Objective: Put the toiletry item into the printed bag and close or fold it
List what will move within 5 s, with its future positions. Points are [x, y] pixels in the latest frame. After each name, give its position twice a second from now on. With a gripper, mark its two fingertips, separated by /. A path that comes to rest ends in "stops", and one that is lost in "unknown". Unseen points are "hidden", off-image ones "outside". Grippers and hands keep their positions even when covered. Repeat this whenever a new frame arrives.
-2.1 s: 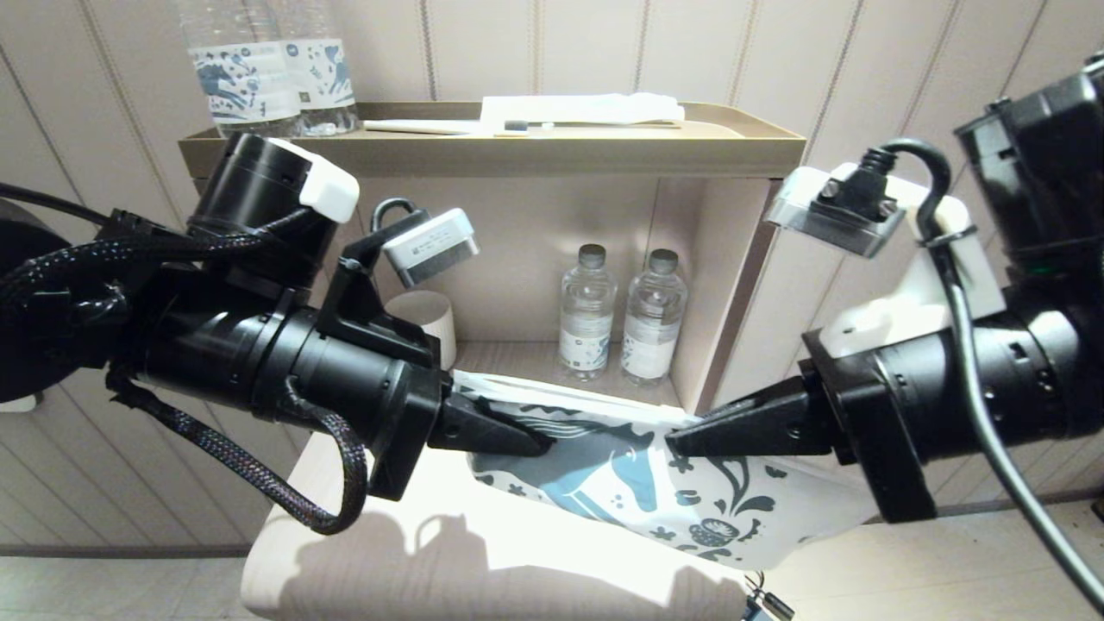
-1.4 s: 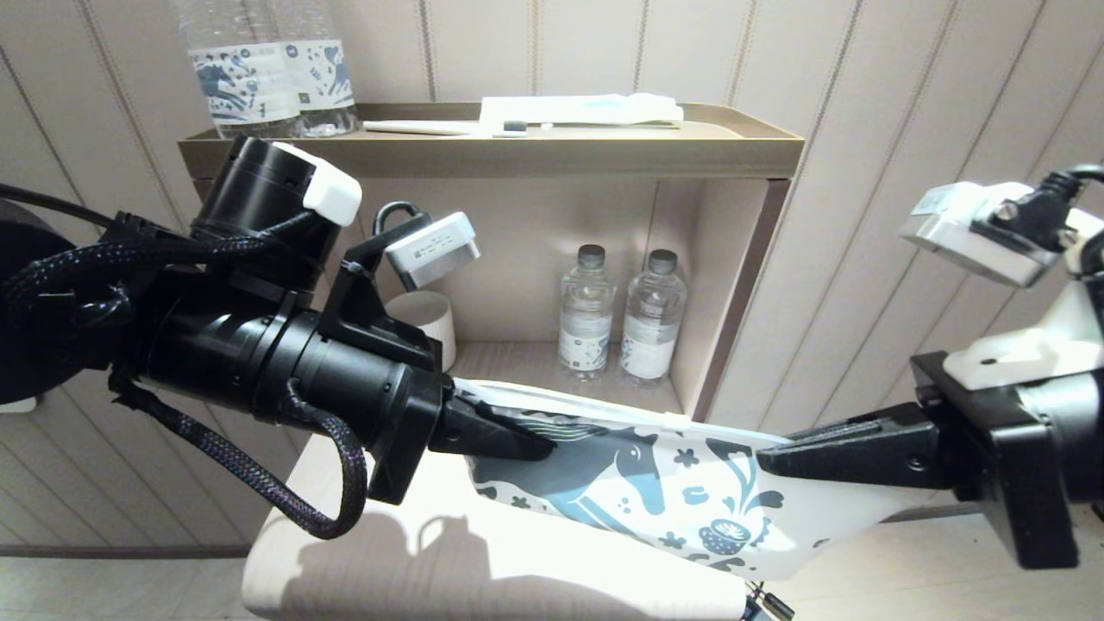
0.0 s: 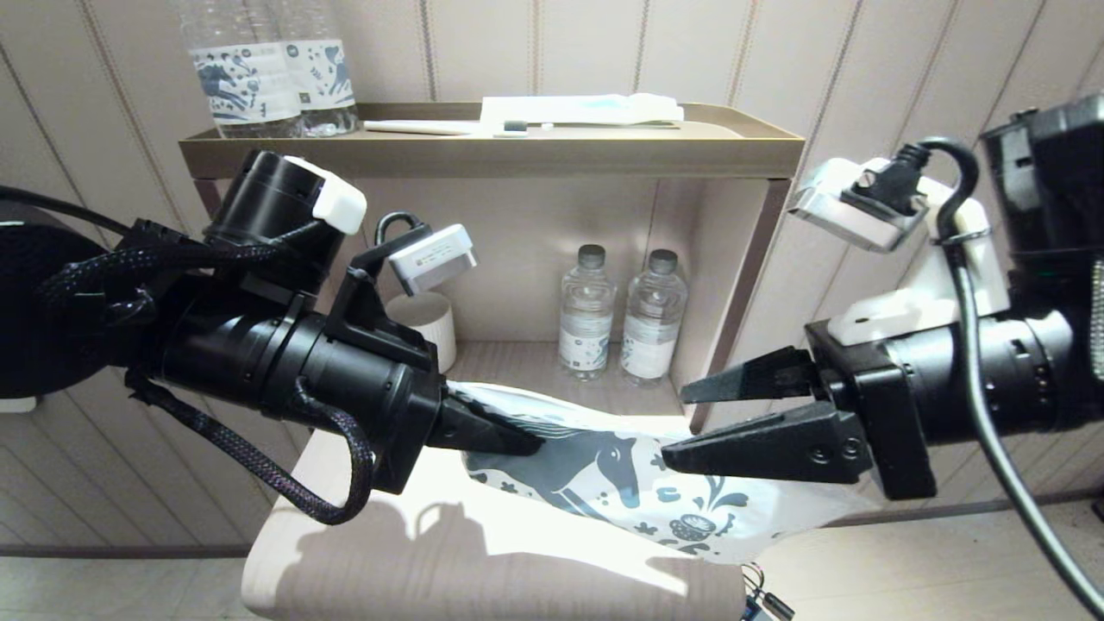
robot's right gripper: [666, 450]/[684, 388] [609, 427]/[658, 361] [602, 448]/[648, 360] [631, 470]/[643, 380] [629, 479]/[641, 387] [620, 484]/[634, 393] [616, 488]/[636, 393] [612, 490]/[636, 388] [601, 485]/[627, 382] stops

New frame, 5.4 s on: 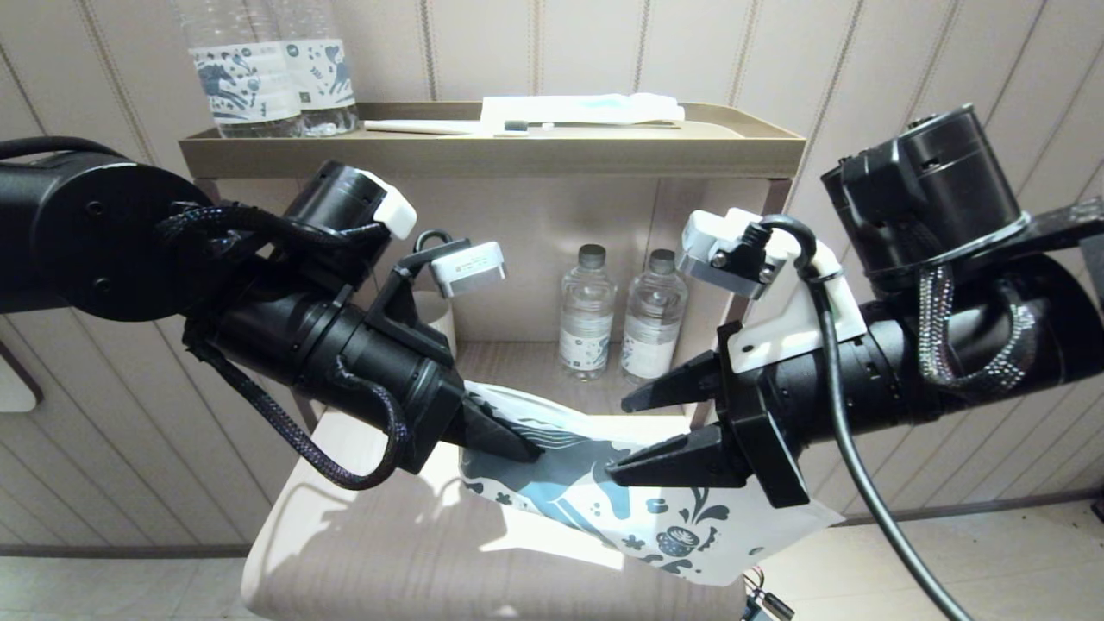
robot's right gripper: [607, 469]/[625, 401] [616, 436]/[618, 429] [650, 454]/[651, 447] [728, 488]/[728, 481] [762, 515]/[762, 507] [757, 512]/[758, 504] [751, 544]/[754, 478] [743, 562]/[749, 465] [741, 588]/[749, 480] [735, 556]/[741, 486] [732, 523]/[733, 519]

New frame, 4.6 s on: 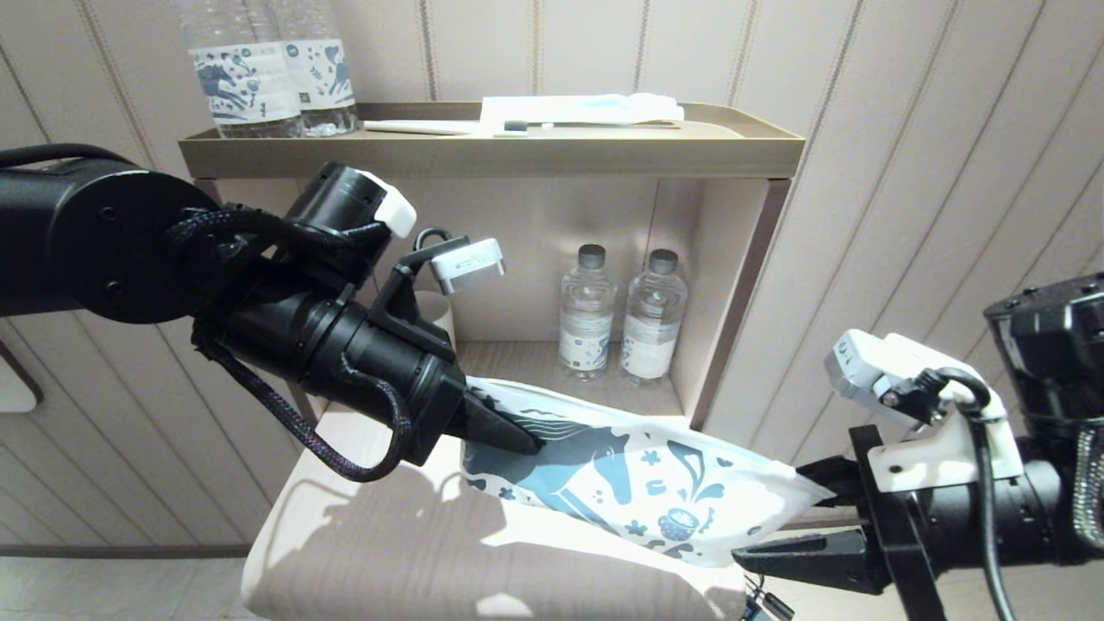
white and blue printed bag: [635, 471] [630, 471] [617, 459] [608, 447] [621, 452] [604, 447] [612, 447] [612, 459] [611, 471] [587, 461] [525, 428]
robot's left gripper: [533, 440]/[534, 442] [534, 441]/[535, 442] [535, 446]/[536, 447] [532, 441]/[533, 442] [528, 452]/[528, 454] [538, 446]/[539, 447] [536, 449]/[537, 451] [529, 453]/[529, 454] [524, 458]/[525, 460] [506, 453]/[507, 454] [448, 420]/[449, 421]
robot's right gripper: [734, 550]/[740, 492] [729, 521]/[729, 517] [668, 474]/[669, 470] [687, 480]/[688, 477] [710, 478]/[710, 474] [681, 487]/[682, 483] [698, 482]/[699, 478] [714, 476]/[715, 471] [715, 493]/[719, 466] [712, 518]/[725, 432] [728, 473]/[754, 389]

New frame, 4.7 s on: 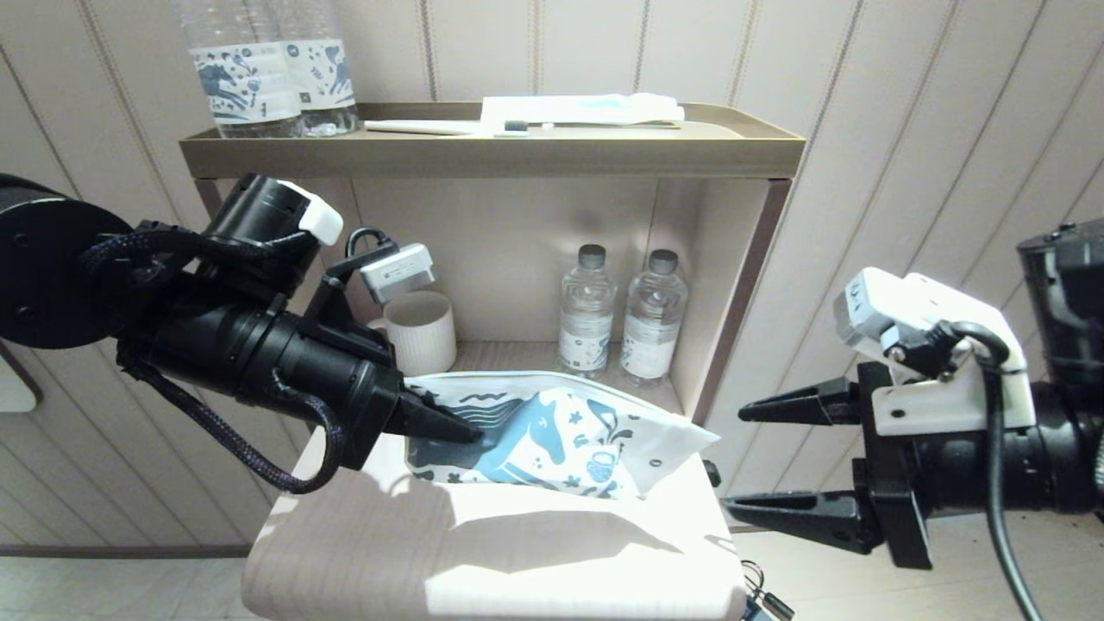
white and blue printed bag: [554, 435] [500, 419] [454, 369] [448, 370] [443, 371] [443, 372] [443, 373] [439, 375] [446, 386] [478, 395] [532, 425]
grey toothbrush: [580, 459] [580, 459] [580, 459] [580, 459] [580, 459] [580, 459] [581, 459] [599, 464] [637, 458] [725, 431] [748, 435]
robot's left gripper: [476, 430]/[477, 432] [422, 420]/[422, 421] [392, 378]/[392, 379] [388, 376]/[389, 377] [387, 378]/[388, 380] [386, 381]/[387, 382] [386, 381]/[387, 382] [385, 381]/[386, 382] [388, 390]/[389, 392] [416, 393]/[417, 395] [498, 421]/[498, 423]
robot's right gripper: [723, 498]/[742, 409] [703, 464]/[736, 385] [624, 467]/[665, 396] [573, 474]/[619, 410] [556, 489]/[601, 428] [558, 488]/[604, 429] [574, 479]/[604, 442] [599, 465]/[601, 462] [638, 461]/[640, 458] [731, 441]/[733, 437] [749, 427]/[749, 422]

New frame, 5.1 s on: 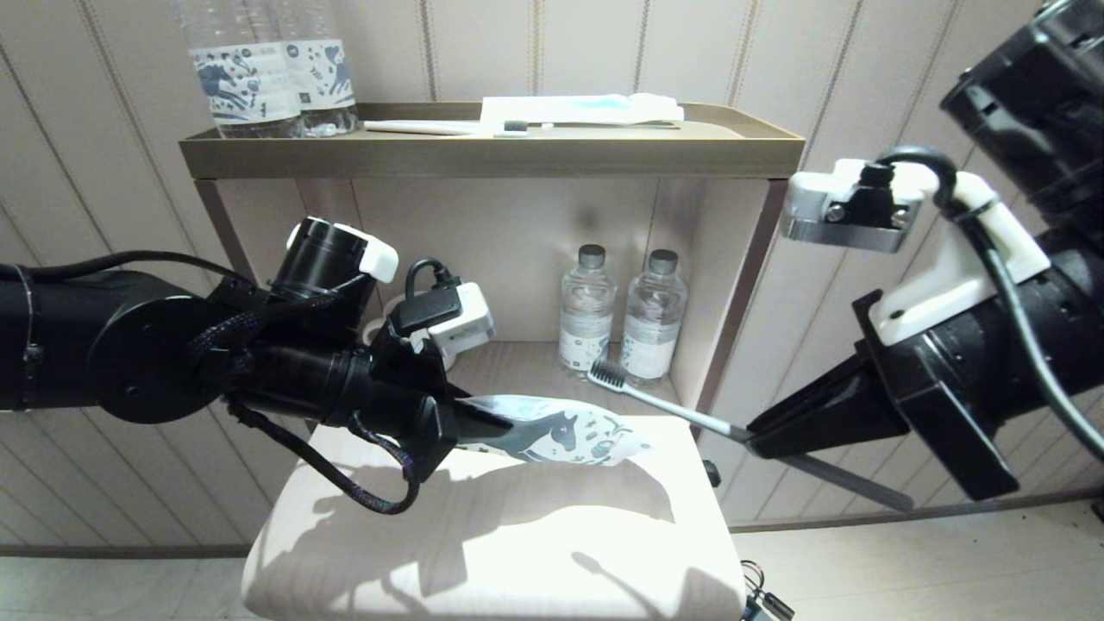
white and blue printed bag: [540, 430] [551, 434] [561, 437] [566, 440] [570, 443] [573, 447] [577, 459] [583, 482] [590, 505] [594, 516] [595, 514]
grey toothbrush: [749, 436] [719, 448] [692, 458] [692, 459] [704, 456] [687, 459] [672, 468] [663, 485] [654, 503] stops
robot's left gripper: [503, 421]/[504, 423] [512, 423]/[513, 424] [516, 425]/[517, 427] [518, 429]/[519, 431] [519, 430]/[520, 432] [519, 430]/[520, 432] [511, 442]/[512, 444] [508, 448]/[509, 450] [513, 474]/[513, 477] [521, 482]/[521, 484] [510, 474]/[510, 476]
robot's right gripper: [749, 440]/[749, 435] [715, 456]/[716, 452] [688, 459]/[689, 456] [677, 457]/[678, 453] [702, 459]/[703, 456] [673, 458]/[675, 455] [676, 469]/[677, 466] [693, 499]/[694, 495] [659, 513]/[660, 509] [627, 516]/[628, 512] [630, 507]/[631, 503]

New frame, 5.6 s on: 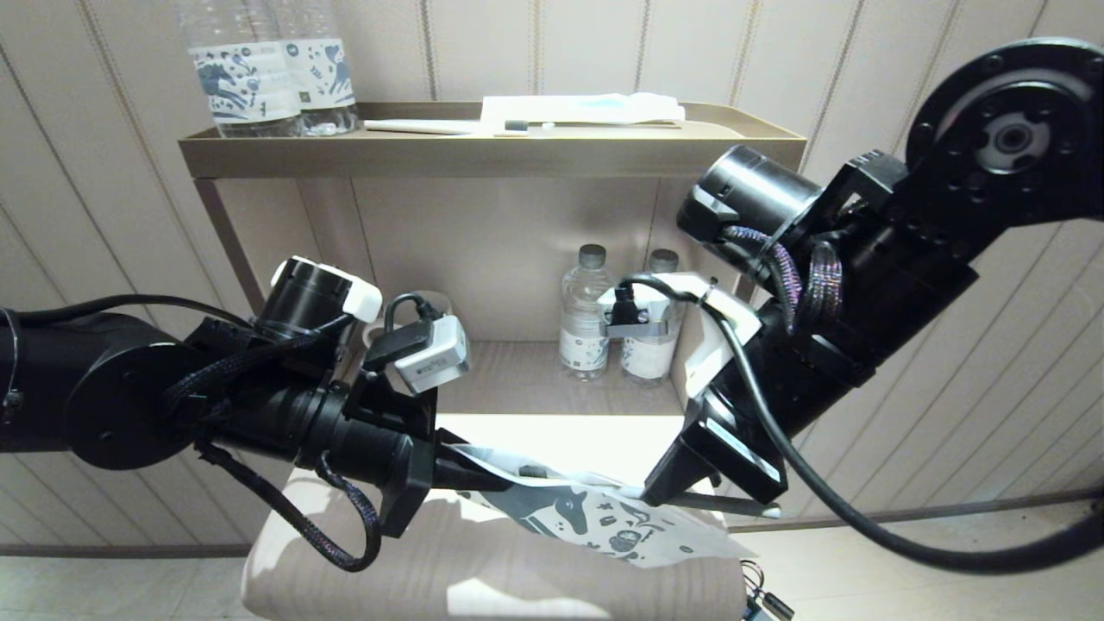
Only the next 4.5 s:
white and blue printed bag: [597, 511] [597, 505] [597, 504] [598, 507] [597, 511] [600, 513] [603, 500] [605, 473] [599, 444] [597, 435]
grey toothbrush: [649, 493] [630, 483] [612, 475] [601, 470] [590, 479] [593, 493] [597, 484] [592, 452] [592, 423] [592, 416]
robot's left gripper: [510, 475]/[511, 477] [511, 472]/[511, 475] [512, 471]/[513, 473] [513, 472]/[514, 474] [514, 472]/[514, 474] [514, 472]/[514, 474] [517, 463]/[518, 465] [525, 439]/[526, 441] [517, 417]/[517, 418] [517, 416]/[518, 417]
robot's right gripper: [645, 495]/[646, 491] [630, 483]/[631, 479] [604, 468]/[605, 464] [599, 458]/[600, 454] [584, 469]/[586, 465] [579, 493]/[601, 440] [618, 471]/[649, 401] [680, 459]/[707, 392] [737, 466]/[749, 402] [757, 453]/[766, 383]

